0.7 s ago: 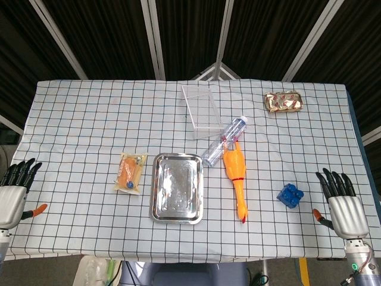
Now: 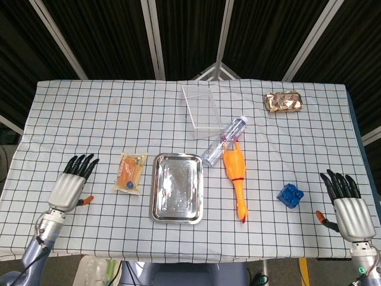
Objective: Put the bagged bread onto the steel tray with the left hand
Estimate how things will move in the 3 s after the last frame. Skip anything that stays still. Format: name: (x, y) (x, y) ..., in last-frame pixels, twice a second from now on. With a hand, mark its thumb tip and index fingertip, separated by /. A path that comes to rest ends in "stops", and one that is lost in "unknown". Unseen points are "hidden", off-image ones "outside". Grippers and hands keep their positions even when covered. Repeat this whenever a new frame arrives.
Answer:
bagged bread: (130, 173) (130, 173) (132, 172) (130, 169) (166, 173) (186, 182) (186, 181)
left robot hand: (93, 197)/(98, 159) (121, 195)/(130, 160) (126, 189)/(136, 153) (129, 184)/(136, 153) (162, 187)/(173, 155) (180, 198)/(197, 161) (172, 199)/(190, 164)
right robot hand: (317, 212)/(321, 173) (325, 210)/(333, 172) stops

